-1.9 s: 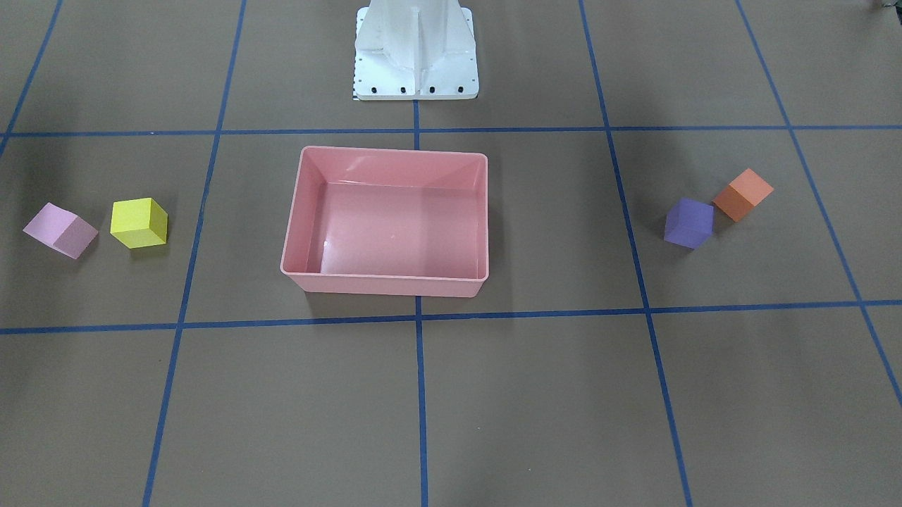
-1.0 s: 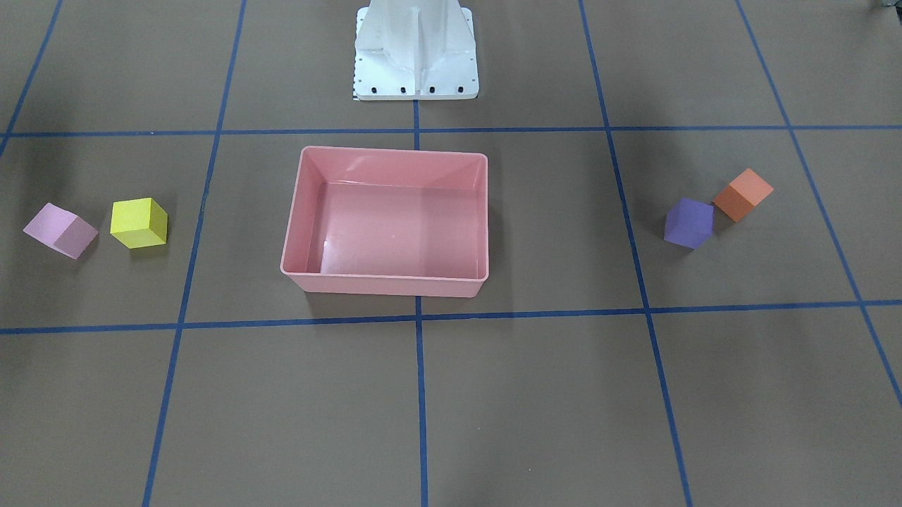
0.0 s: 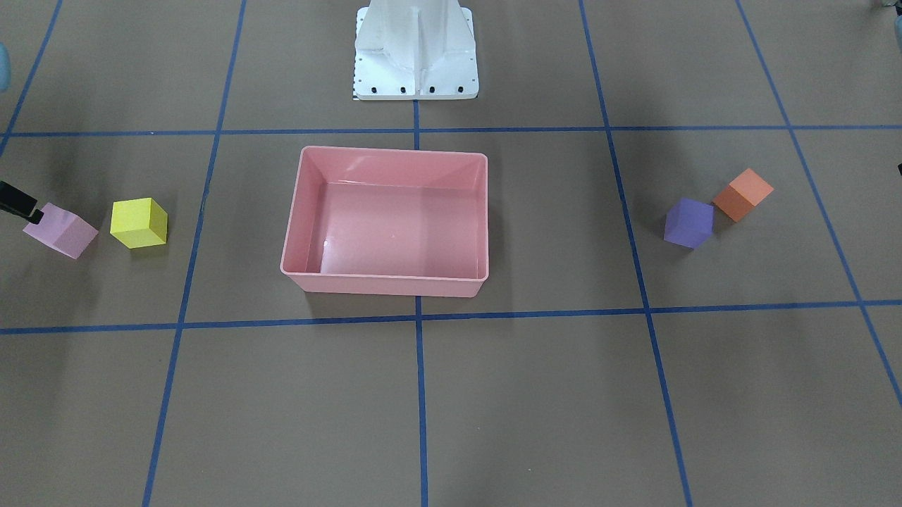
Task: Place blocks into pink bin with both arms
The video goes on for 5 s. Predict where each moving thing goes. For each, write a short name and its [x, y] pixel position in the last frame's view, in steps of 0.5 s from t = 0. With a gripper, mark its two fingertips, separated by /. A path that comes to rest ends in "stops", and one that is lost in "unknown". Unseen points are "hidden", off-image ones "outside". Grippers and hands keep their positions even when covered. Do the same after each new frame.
pink block: [61, 231] [60, 231] [55, 228] [61, 228] [93, 233] [165, 235] [277, 227] [333, 207] stops
yellow block: [138, 223] [138, 223] [138, 223] [141, 224] [150, 227] stops
robot's left gripper: outside outside outside outside outside outside/[888, 190] [876, 223]/[819, 219] [784, 239]/[730, 230] [734, 235]/[685, 222] [726, 229]/[678, 217] [712, 227]/[666, 214]
robot's right gripper: [38, 219]/outside [61, 219]/[13, 207] [74, 221]/[27, 209] [76, 228]/[32, 214] [82, 229]/[55, 219] [167, 241]/[142, 230] [300, 223]/[274, 212] [347, 203]/[320, 195] [357, 196]/[330, 188] [364, 195]/[320, 184] [335, 208]/[290, 196]

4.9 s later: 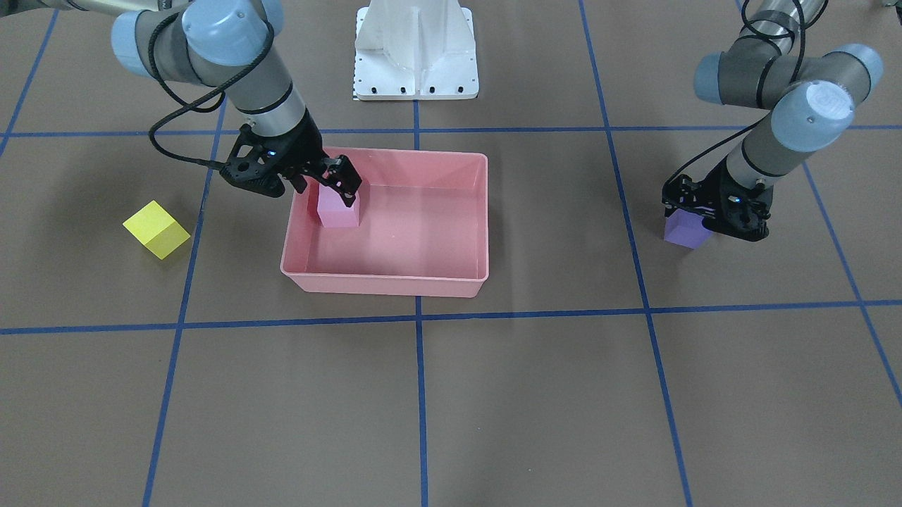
yellow block: [156, 230] [156, 230] [156, 230] [156, 230] [156, 230] [156, 229] [155, 227] [170, 228] [212, 233] [275, 221] [342, 206]
purple block: [689, 223] [678, 223] [667, 224] [637, 217] [592, 204] [556, 193] [536, 187] [496, 186] [463, 205] [449, 222] [438, 237]
robot's left gripper: [716, 228]/[669, 215] [708, 226]/[664, 214] [695, 226]/[665, 219] [654, 214]/[622, 208] [606, 196]/[570, 192] [570, 187]/[533, 183] [554, 182]/[518, 180] [514, 180]/[478, 179] [474, 205]/[441, 205] [468, 215]/[434, 215] [513, 211]/[458, 209]
robot's right gripper: [349, 203]/[305, 191] [271, 219]/[223, 210] [199, 219]/[147, 214] [148, 224]/[97, 215] [144, 240]/[102, 218] [165, 237]/[128, 212] [170, 233]/[135, 211] [181, 231]/[158, 217] [237, 236]/[212, 219] [307, 218]/[283, 201] [356, 206]/[332, 190]

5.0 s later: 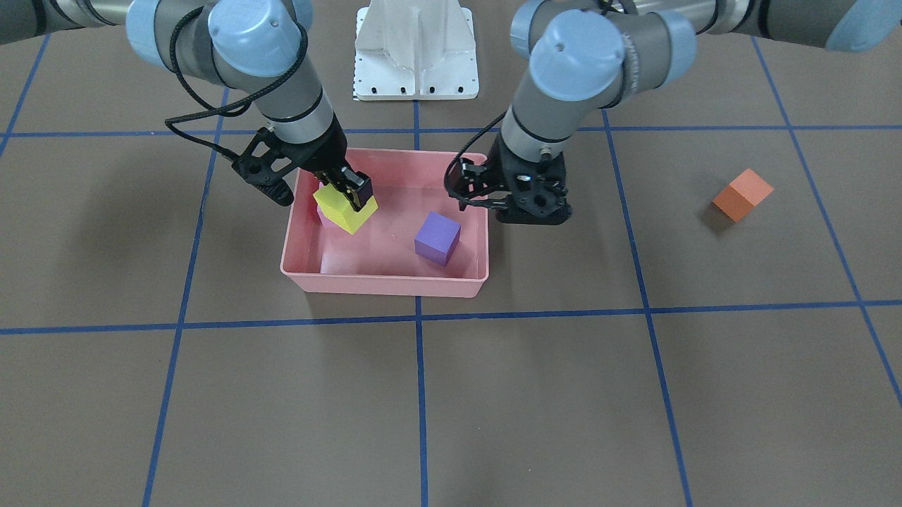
yellow block: [345, 206] [380, 199] [393, 199] [404, 200] stops
orange block: [743, 194] [743, 194] [743, 194] [743, 194] [743, 194] [743, 194] [741, 196] [740, 197] [692, 201] [598, 200] [488, 192]
robot's left gripper: [520, 211]/[466, 208] [685, 205]/[631, 191] [787, 208]/[734, 187] [807, 213]/[761, 187] [802, 217]/[759, 190] [776, 212]/[734, 185] [764, 207]/[725, 181] [761, 207]/[723, 183] [721, 207]/[693, 193] [589, 197]/[558, 186] [454, 175]/[420, 167]
robot's right gripper: [358, 206]/[334, 190] [392, 202]/[370, 187] [406, 192]/[373, 173] [391, 192]/[352, 170] [336, 213]/[293, 193] [281, 231]/[234, 213] [268, 237]/[222, 217] [257, 240]/[210, 220] [211, 246]/[162, 230] [157, 248]/[104, 236] [140, 252]/[86, 241]

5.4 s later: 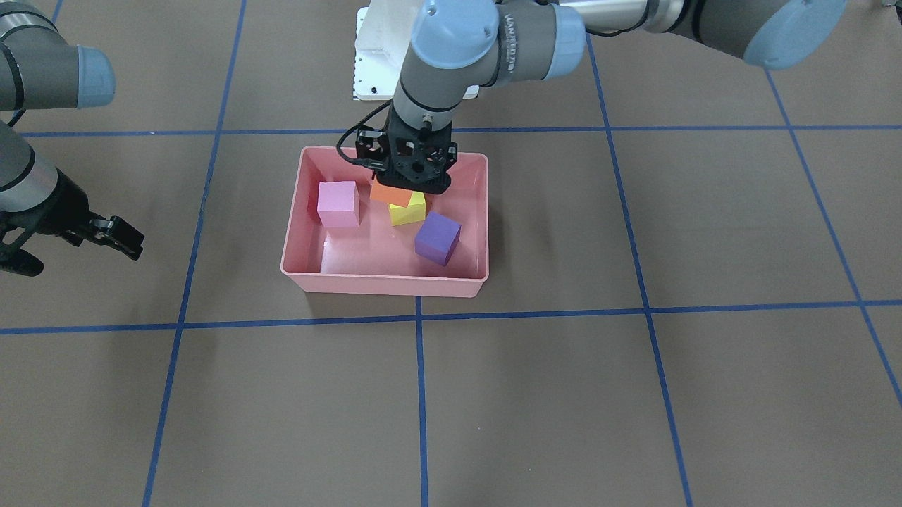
orange block: [393, 184] [382, 217] [372, 245] [365, 258] stops
robot's left gripper: [396, 202]/[361, 197] [397, 227]/[362, 223] [393, 242]/[358, 238] [397, 236]/[345, 228] [483, 211]/[430, 200] [660, 213]/[608, 197] [830, 216]/[774, 201] outside/[900, 197] outside outside outside
robot's right gripper: [138, 255]/[84, 243] [138, 256]/[84, 243] [138, 256]/[84, 243] [136, 256]/[82, 244] [98, 262]/[41, 253] [14, 258]/outside outside outside outside stops

